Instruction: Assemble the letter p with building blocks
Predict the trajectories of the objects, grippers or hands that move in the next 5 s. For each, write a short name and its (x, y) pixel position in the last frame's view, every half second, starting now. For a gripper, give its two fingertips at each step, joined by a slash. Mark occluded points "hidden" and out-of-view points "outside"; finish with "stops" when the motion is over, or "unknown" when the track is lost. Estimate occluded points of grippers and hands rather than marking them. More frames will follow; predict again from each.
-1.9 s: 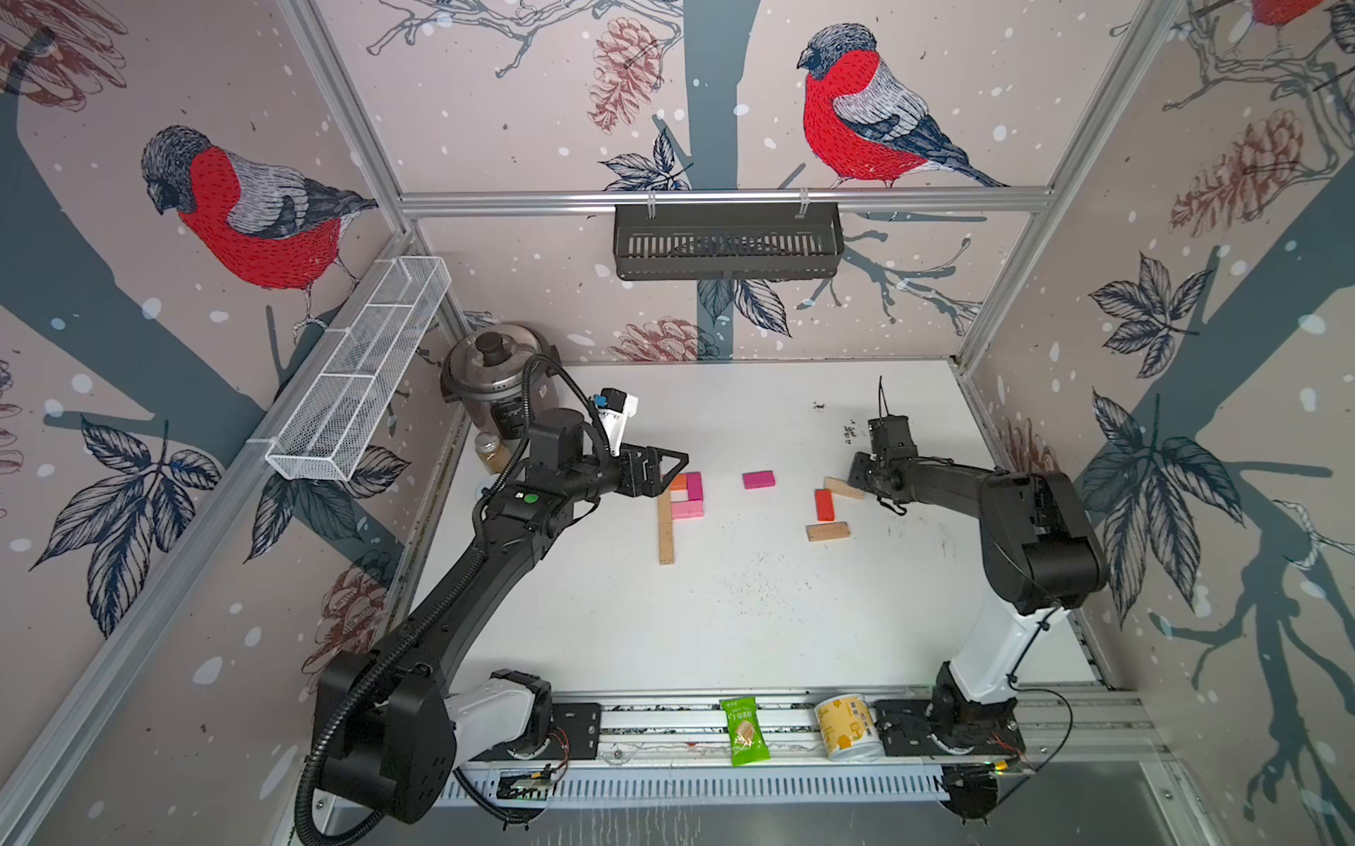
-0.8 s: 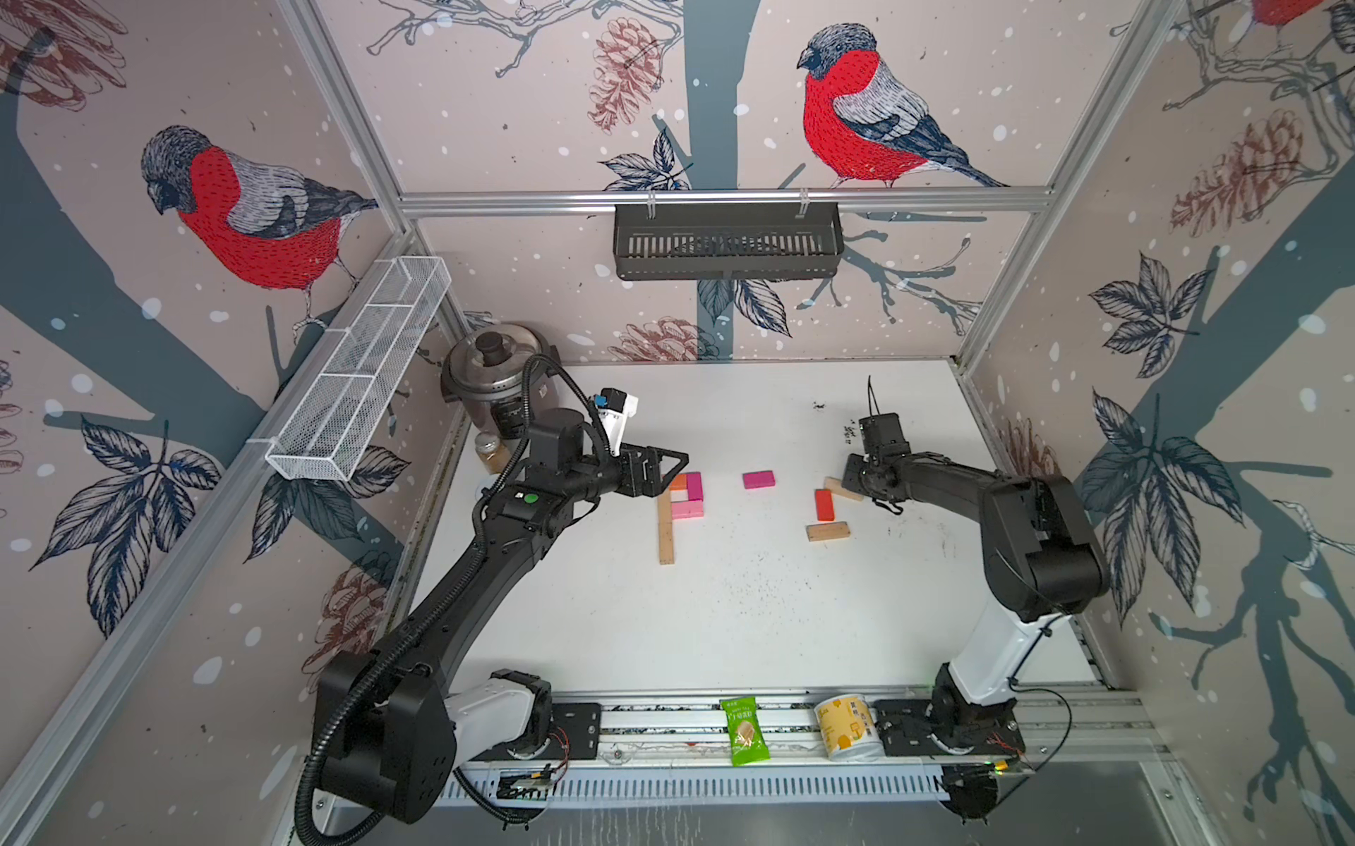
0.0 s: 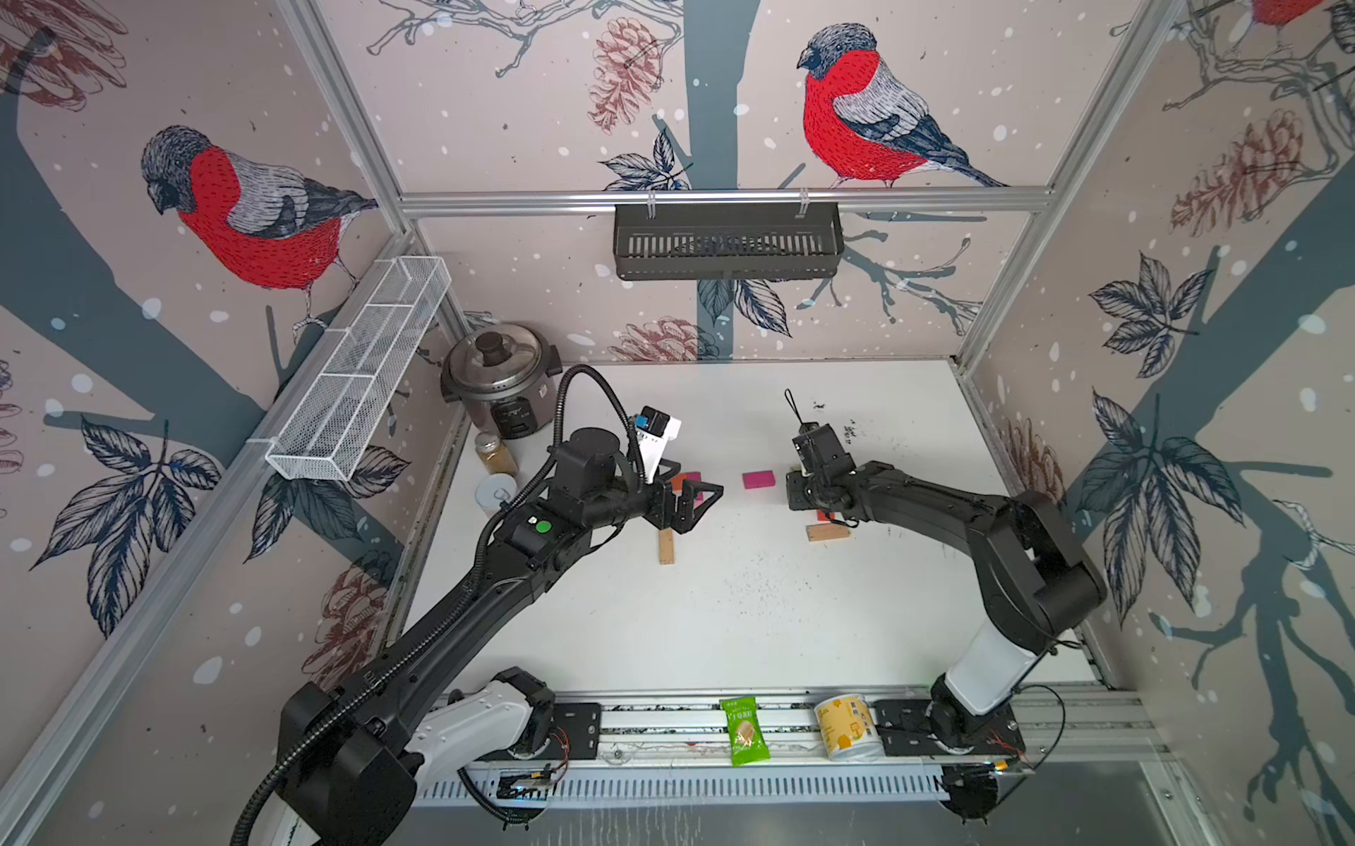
robot's left gripper: (681, 467)/(721, 490) (675, 478)/(718, 500) (665, 477)/(708, 495) (665, 478)/(708, 496) (666, 479)/(708, 496) (666, 480)/(708, 497) (674, 487)/(714, 504) (682, 495)/(720, 511) stops

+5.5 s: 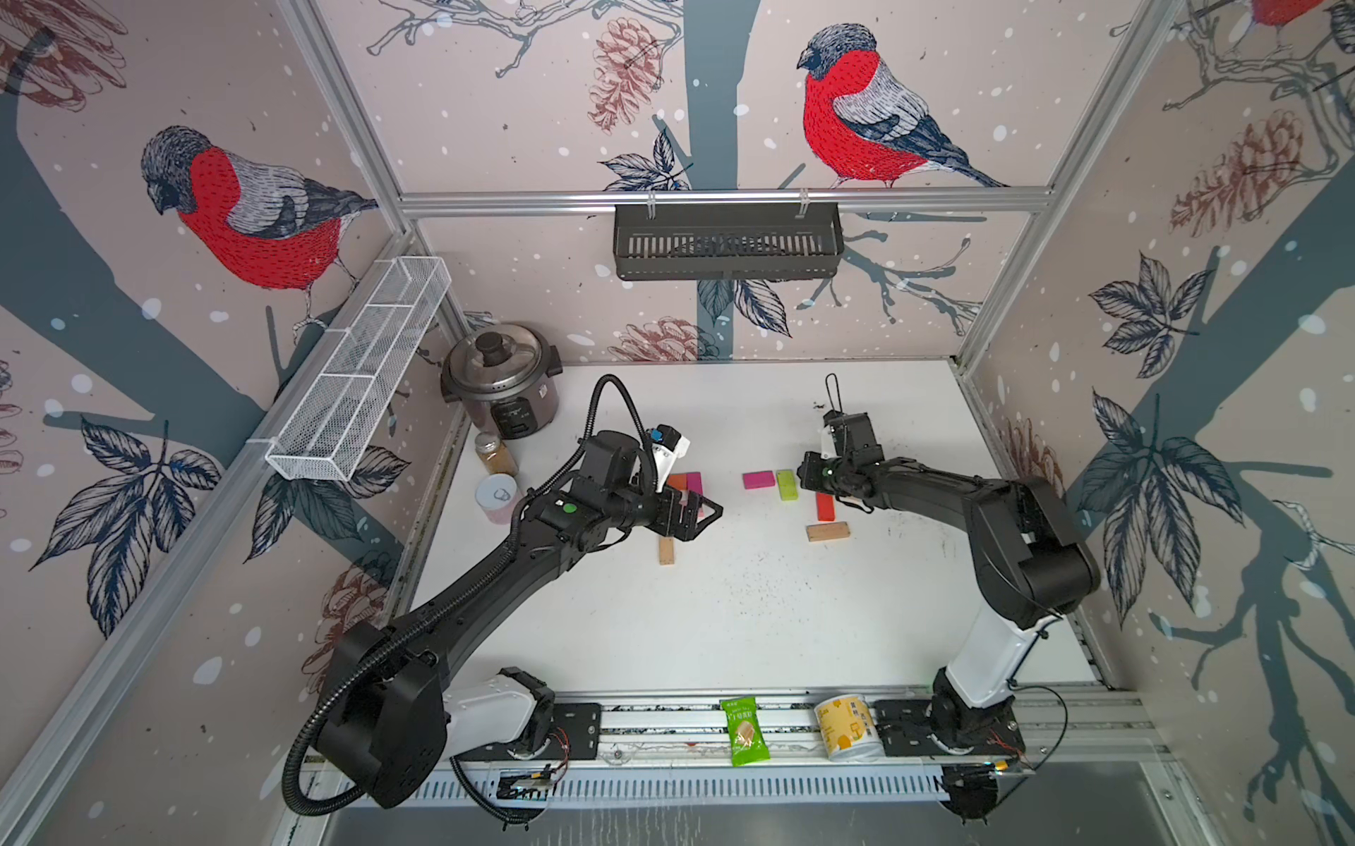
robot's left gripper: (683, 496)/(721, 511) (683, 496)/(721, 511) (683, 496)/(721, 511) (683, 495)/(721, 511) (679, 490)/(718, 507) (669, 501)/(710, 527) (649, 520)/(692, 543) stops
robot's right gripper: (797, 471)/(804, 473) (793, 478)/(800, 479) (790, 478)/(797, 480) (790, 480)/(797, 481) (799, 456)/(812, 459) (841, 504)/(860, 511) (836, 507)/(849, 512) (828, 526)/(840, 529) (819, 532)/(835, 535) (792, 540)/(824, 546) (783, 533)/(809, 537)

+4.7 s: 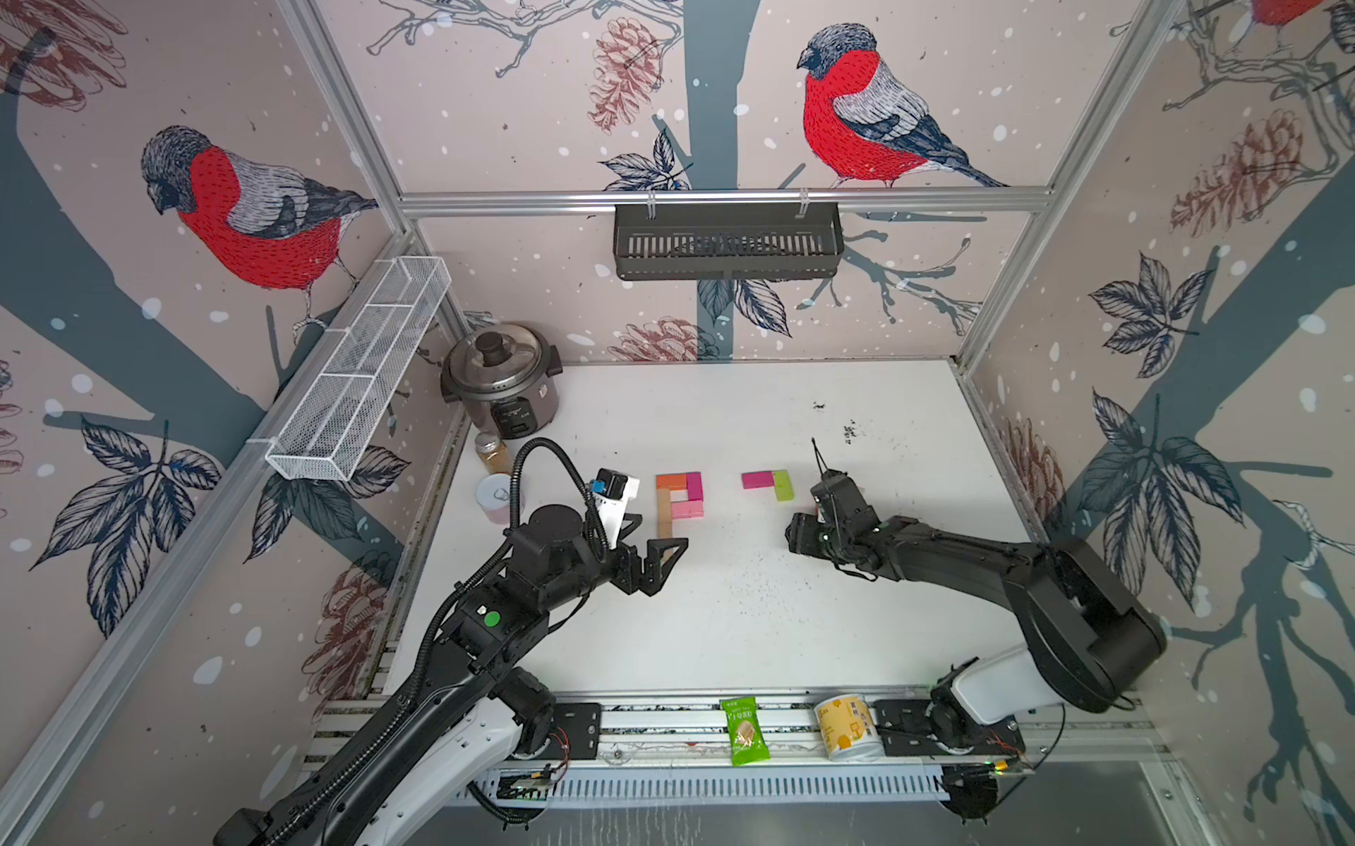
plain wooden block: (802, 529) (800, 531) (800, 533) (794, 531) (783, 529) (769, 519) (757, 511) stops
robot's right gripper: (786, 533)/(817, 540) (785, 540)/(812, 543) (793, 548)/(817, 550) (796, 549)/(811, 550) (779, 543)/(793, 542) (760, 528)/(773, 528) (754, 523)/(766, 522) (752, 517)/(764, 517) (750, 516)/(762, 515) (747, 515)/(763, 515) (742, 505)/(762, 504)

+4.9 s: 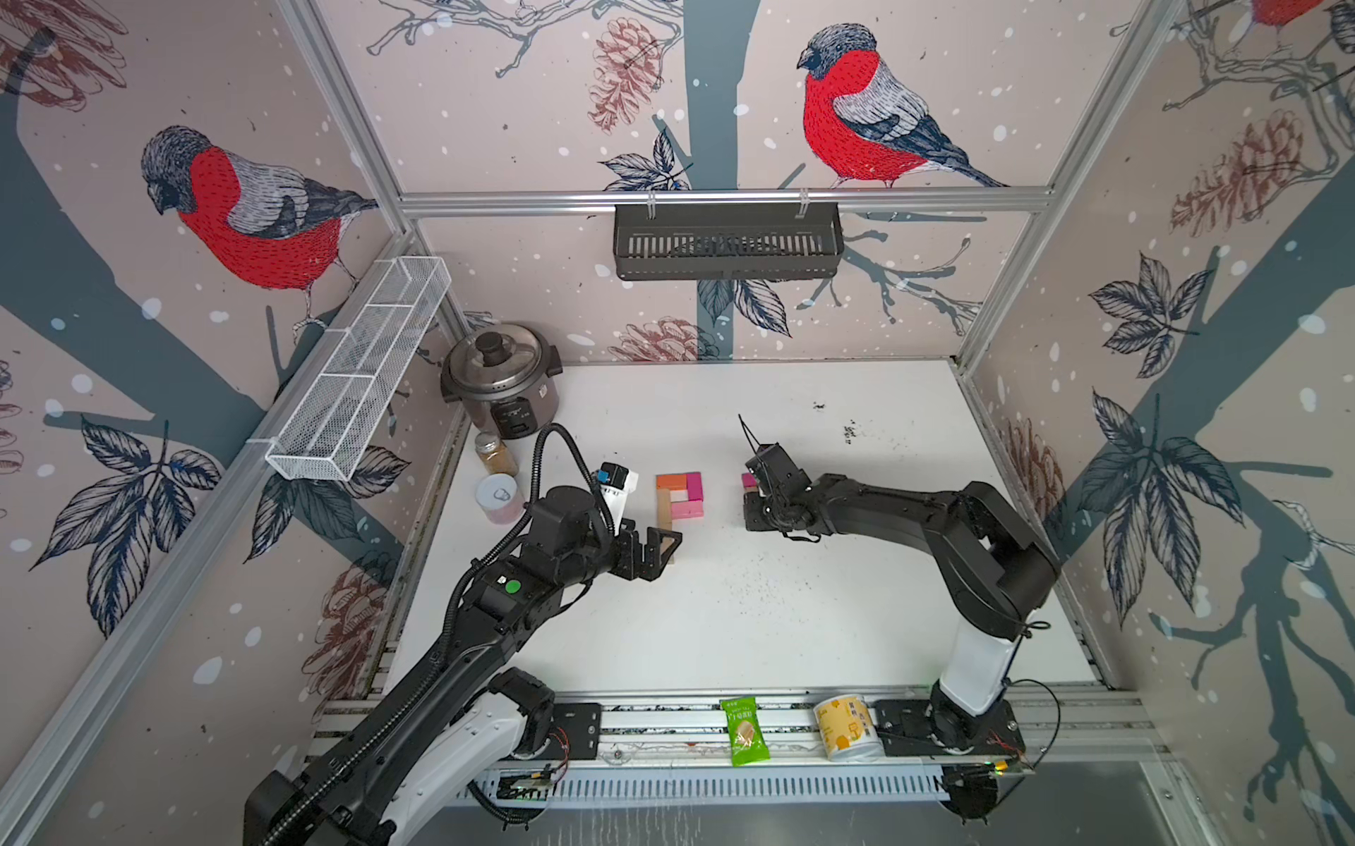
robot's left gripper: (636, 524)/(680, 537) (633, 521)/(677, 534) (662, 530)/(700, 535) (700, 482)/(740, 483) (680, 481)/(718, 480) (682, 482)/(720, 483) (683, 482)/(721, 483) (683, 481)/(721, 483) (682, 479)/(721, 481) (694, 477)/(734, 495) (668, 508)/(709, 527)
robot's right gripper: (745, 513)/(763, 512) (753, 498)/(771, 497) (775, 529)/(778, 528) (767, 535)/(769, 535) (761, 534)/(763, 534) (758, 531)/(760, 531) (755, 529)/(758, 529) (752, 528)/(756, 527) (750, 525)/(759, 524) (806, 489)/(840, 495) (812, 505)/(852, 518)

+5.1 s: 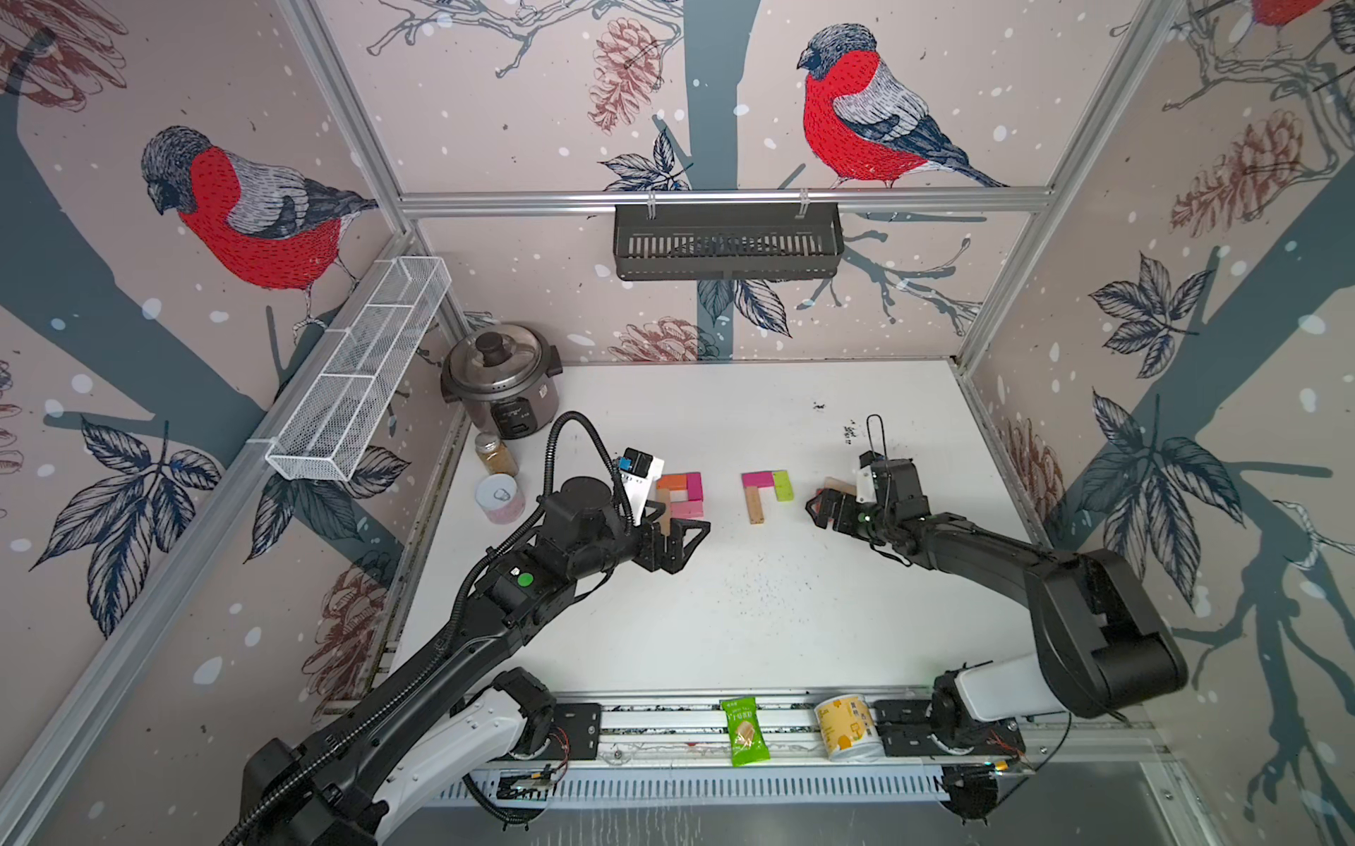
robot's left gripper: (667, 507)/(709, 527) (662, 505)/(704, 523) (657, 505)/(699, 522) (656, 505)/(698, 521) (656, 505)/(698, 522) (656, 506)/(697, 522) (656, 506)/(698, 522) (656, 506)/(698, 522) (664, 516)/(704, 531) (686, 523)/(727, 539) (688, 525)/(728, 550)
robot's right gripper: (807, 506)/(847, 518) (789, 505)/(825, 516) (799, 486)/(838, 498) (801, 489)/(842, 501) (790, 484)/(829, 491) (788, 497)/(829, 502) (795, 498)/(833, 500) (797, 499)/(833, 500) (796, 501)/(834, 501) (801, 505)/(831, 505) (804, 513)/(834, 513)

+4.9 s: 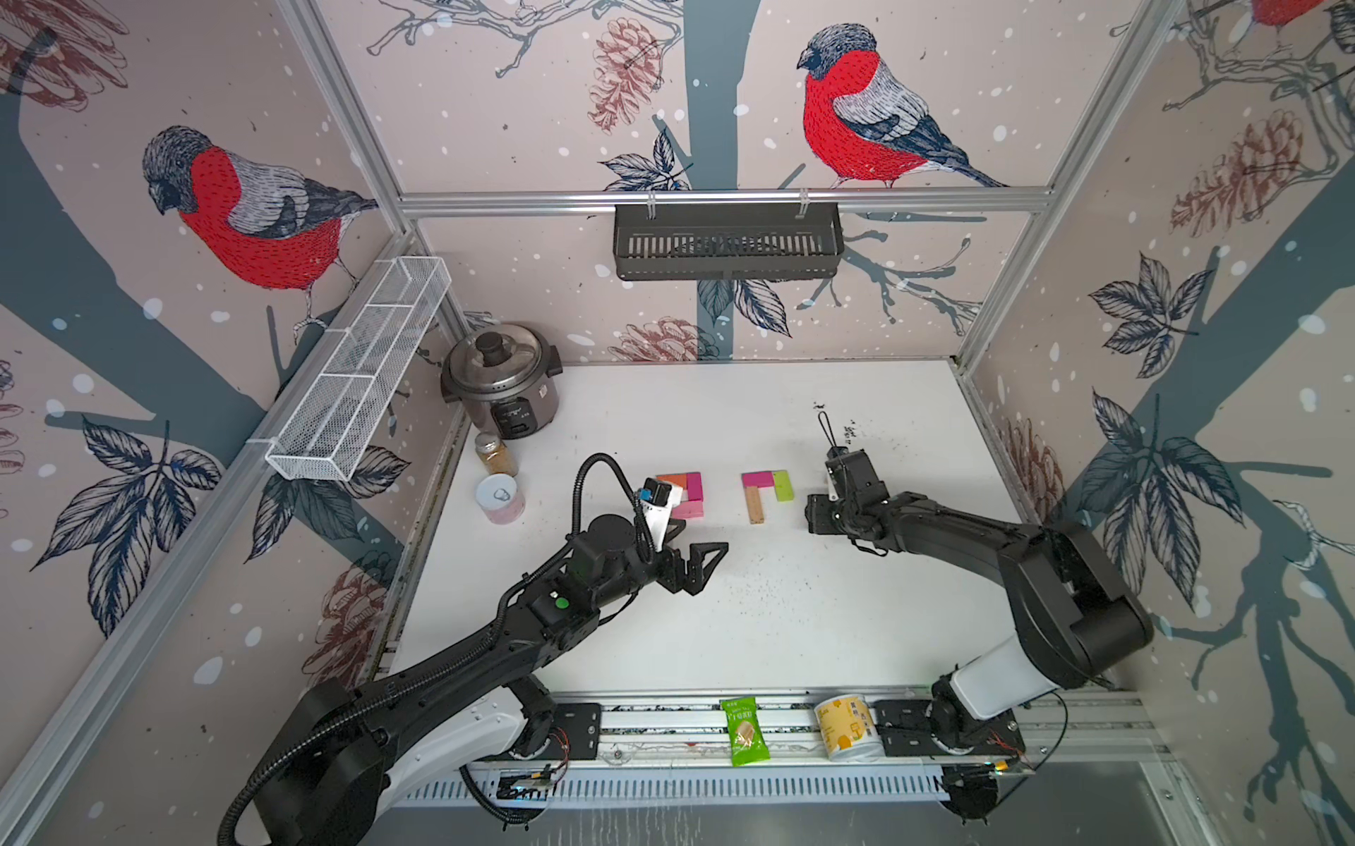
robot's left gripper: (687, 524)/(727, 546) (692, 533)/(733, 561) (691, 531)/(732, 559) (691, 530)/(733, 559) (692, 532)/(733, 560) (698, 542)/(738, 571) stops
robot's right gripper: (807, 512)/(837, 512) (784, 517)/(814, 516) (774, 512)/(803, 512) (769, 512)/(806, 511) (802, 493)/(826, 495) (814, 511)/(823, 512) (808, 515)/(816, 516) (800, 511)/(809, 512) stops

